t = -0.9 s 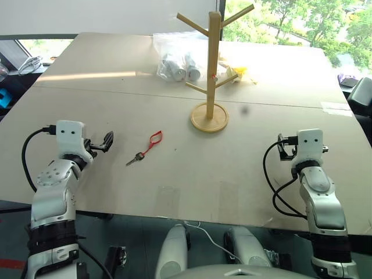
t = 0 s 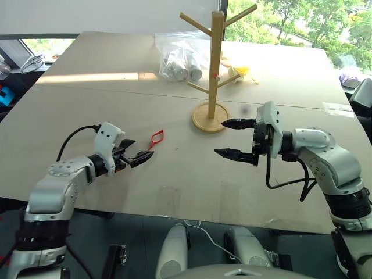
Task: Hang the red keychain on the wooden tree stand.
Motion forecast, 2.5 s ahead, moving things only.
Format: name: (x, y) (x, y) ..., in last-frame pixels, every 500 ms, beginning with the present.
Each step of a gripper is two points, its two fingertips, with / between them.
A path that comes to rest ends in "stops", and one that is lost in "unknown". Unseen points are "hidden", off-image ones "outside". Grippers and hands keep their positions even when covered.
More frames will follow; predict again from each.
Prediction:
red keychain with key: (146, 148) (146, 147) (152, 140) (167, 120) (186, 103) (202, 90)
left gripper: (154, 151)/(136, 141) (152, 147)/(145, 142) (154, 142)/(152, 139) (167, 123)/(165, 120) (185, 106)/(183, 103) (201, 94)/(198, 90)
right gripper: (214, 150)/(221, 123) (216, 149)/(223, 122) (221, 152)/(230, 126) (232, 146)/(247, 122) (237, 139)/(256, 116) (241, 133)/(264, 112)

